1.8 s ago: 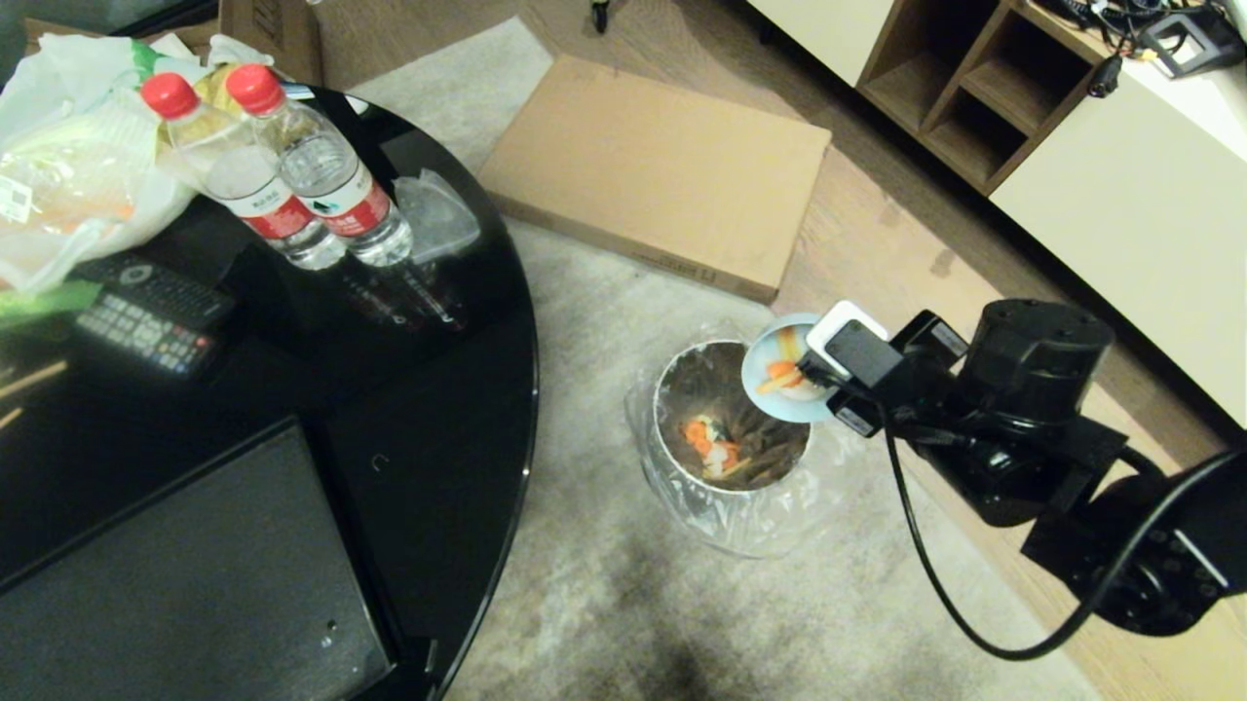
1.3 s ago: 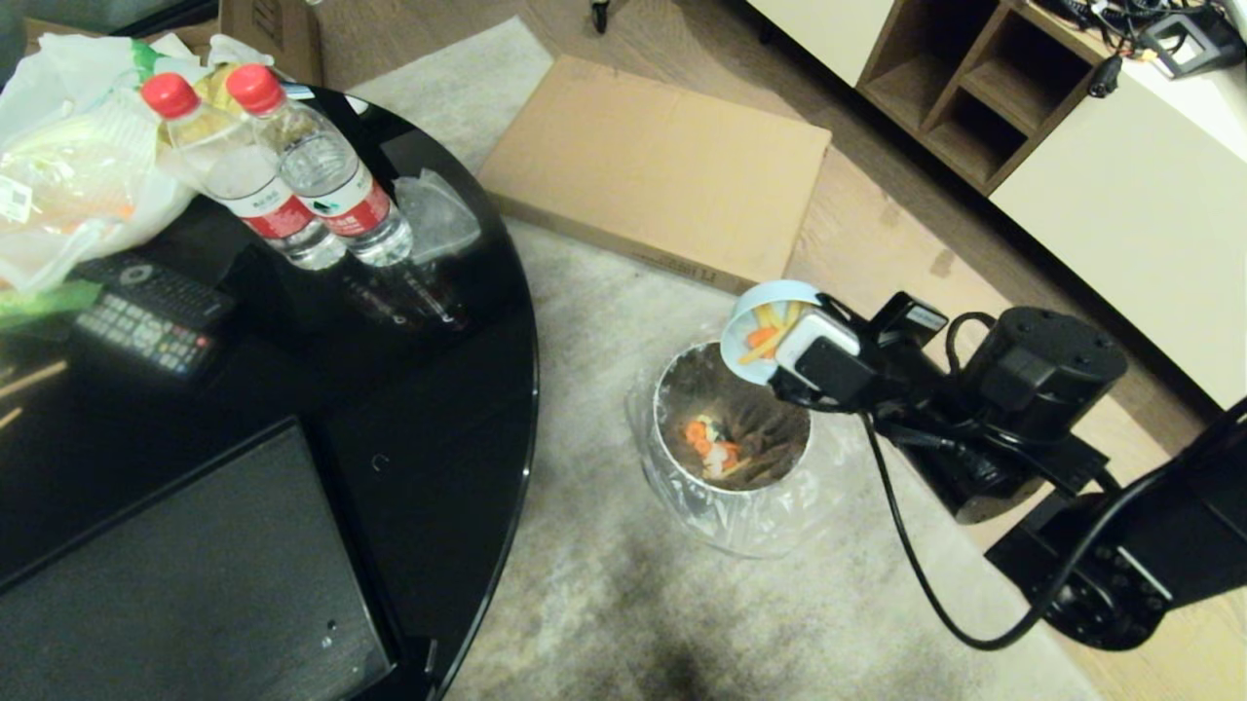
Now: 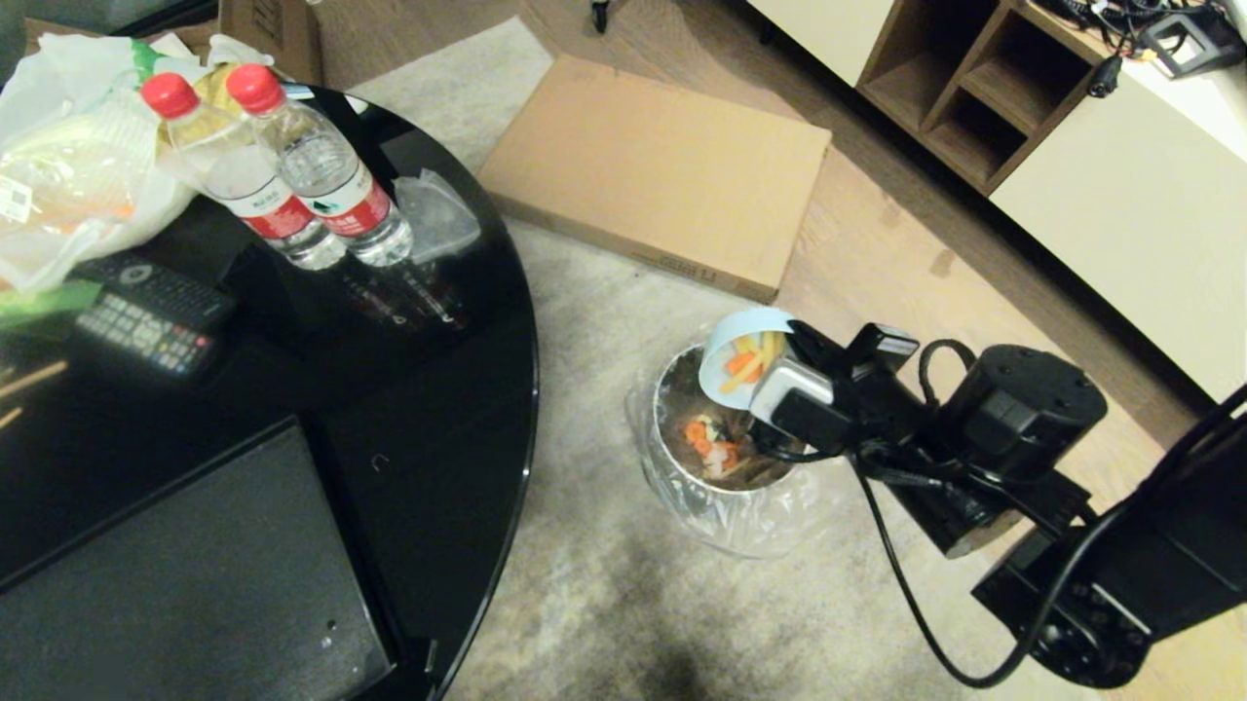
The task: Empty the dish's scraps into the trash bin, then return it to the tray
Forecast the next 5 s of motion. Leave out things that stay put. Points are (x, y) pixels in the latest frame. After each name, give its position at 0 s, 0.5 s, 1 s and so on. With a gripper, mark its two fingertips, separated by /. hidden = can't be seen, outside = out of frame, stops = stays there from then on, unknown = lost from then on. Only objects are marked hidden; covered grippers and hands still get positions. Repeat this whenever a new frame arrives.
light blue bowl: (750, 360) (742, 337) (735, 326) (729, 318) (728, 297) (732, 289) (740, 288) (753, 283) (869, 274) (1013, 300) (1171, 422)
orange and yellow food scraps: (750, 362) (742, 343) (734, 335) (730, 333) (728, 349) (725, 412) (723, 448) stops
robot's right gripper: (791, 328)/(793, 326) (787, 298)/(789, 295) (772, 294)/(774, 292) (763, 292)/(764, 289) (765, 257)/(767, 254) (767, 254)/(769, 251) (768, 261)/(770, 258) (790, 251)/(791, 248) (897, 240)/(900, 237) (1085, 259)/(1089, 257) outside

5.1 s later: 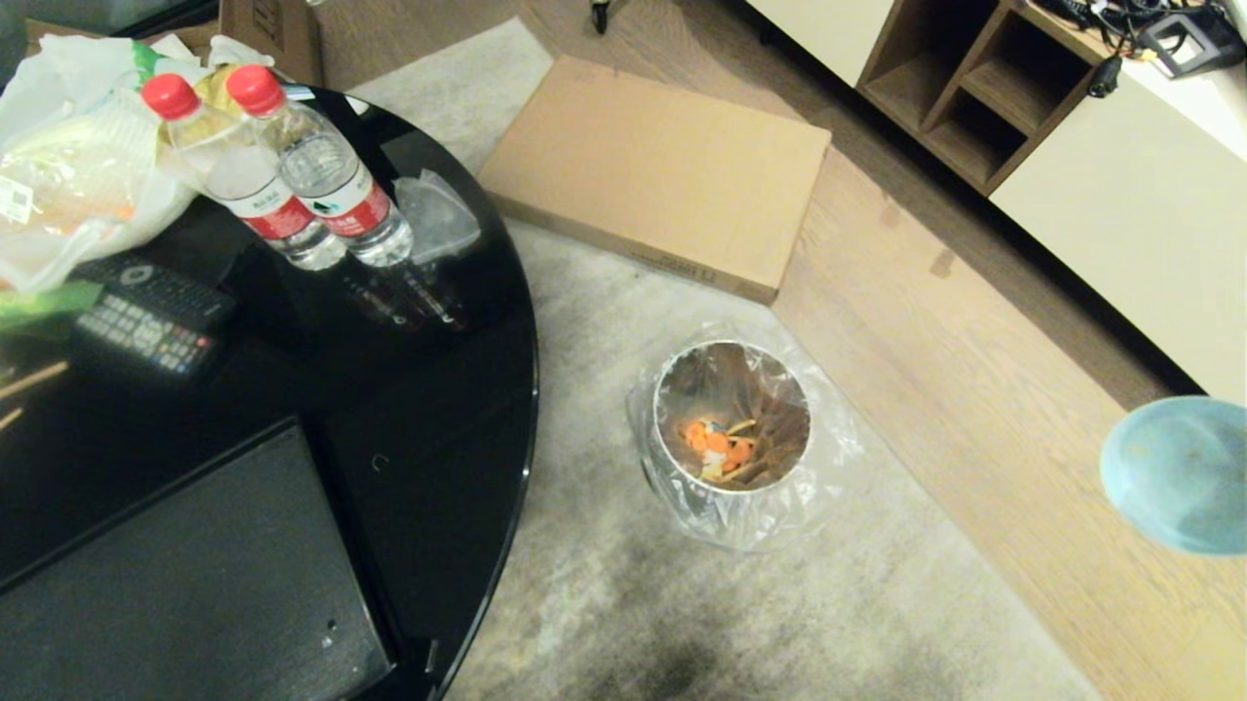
light blue bowl: (1193, 473) (1225, 623) (1193, 683) (1190, 694) (1178, 697) (1174, 697) (1180, 696) stops

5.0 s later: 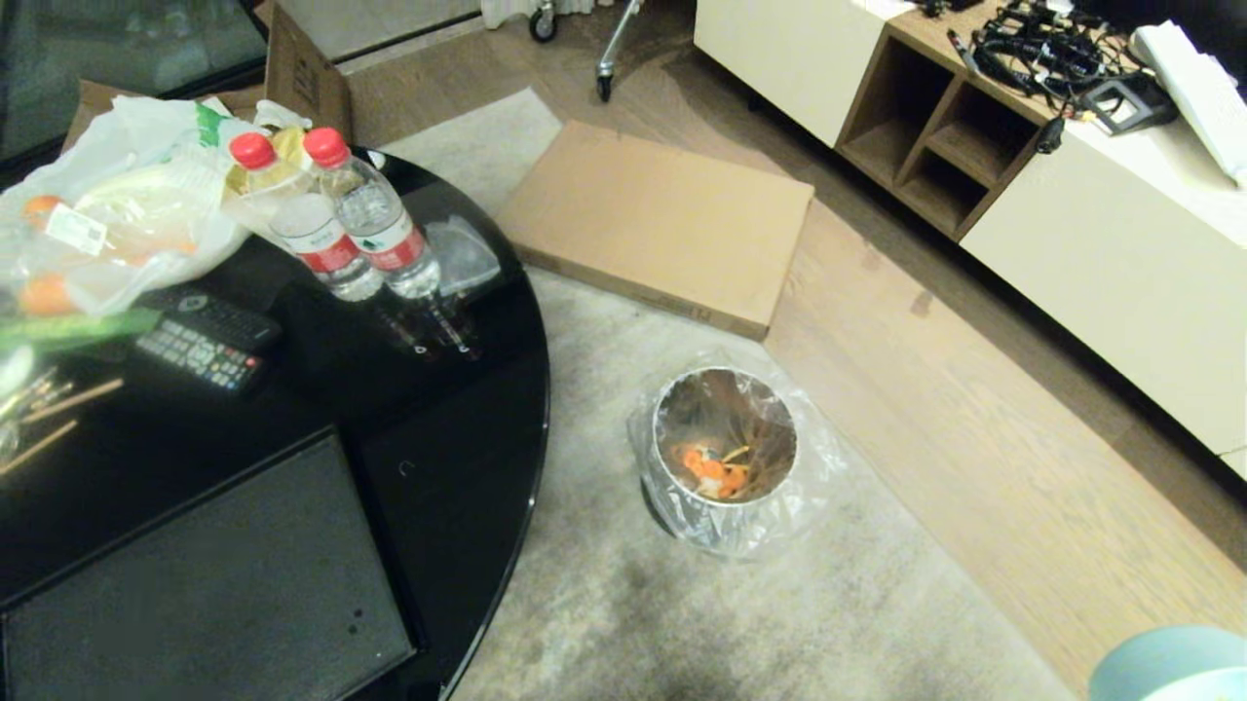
orange and yellow food scraps: (719, 469) (717, 495) (715, 517) (712, 540) (709, 563) (709, 567) (709, 567) (709, 567) (709, 567) (751, 578) (821, 596)

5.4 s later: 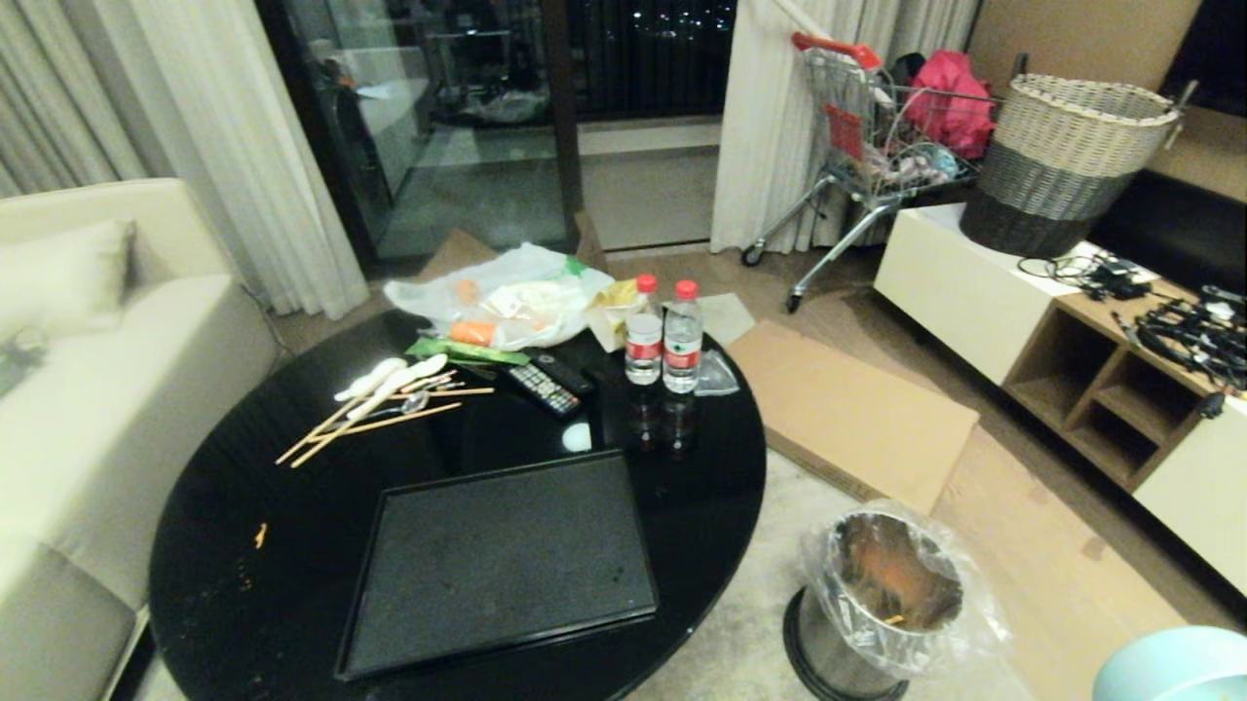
light blue bowl: (1189, 695) (1189, 695) (1189, 695) (1189, 695) (1189, 695) (1184, 696) (1184, 695) (1137, 667) (1018, 616) (882, 561) (746, 506)
orange and yellow food scraps: (877, 611) (964, 644) stops
robot's right gripper: outside outside outside outside outside outside outside (1232, 650)/(1236, 648) (1057, 574)/(1059, 572) (883, 475)/(885, 474) (794, 498)/(796, 498)

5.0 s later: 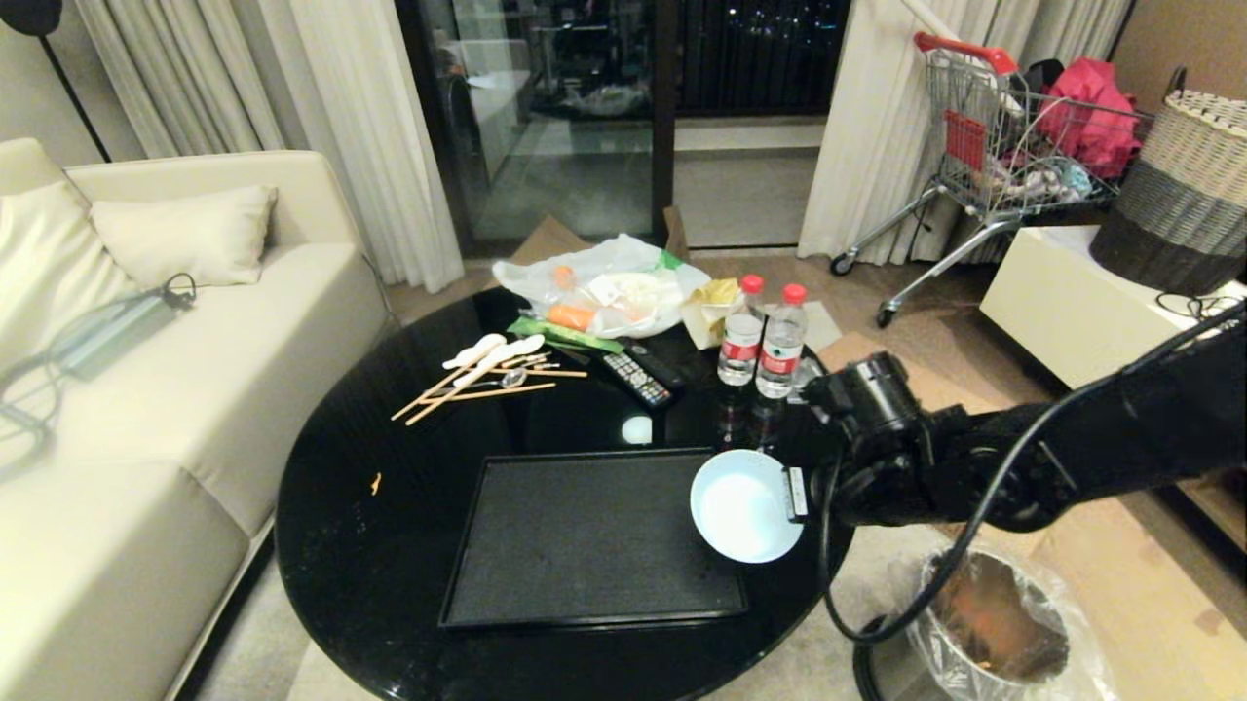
light blue bowl: (746, 506) (676, 503) (651, 504) stops
robot's right gripper: (794, 498)/(796, 498) (724, 504)/(726, 504) (697, 509)/(700, 510) (691, 510)/(693, 511) (690, 513)/(696, 516) (673, 503)/(720, 520) (675, 465)/(741, 489) (741, 487)/(829, 501) (858, 533)/(916, 541) (990, 524)/(993, 524) (1161, 555)/(1164, 555)

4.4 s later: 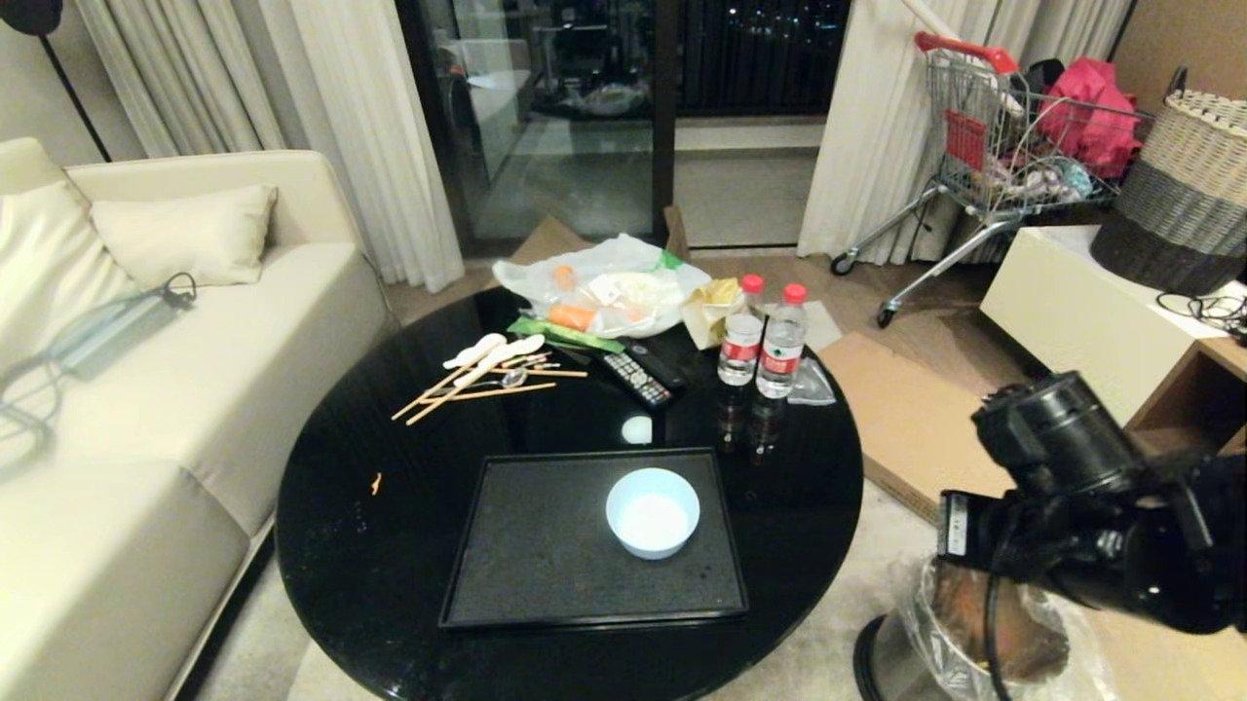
robot's right gripper: (960, 527)/(963, 527) (1118, 547)/(1121, 547) outside outside outside outside outside outside outside stops

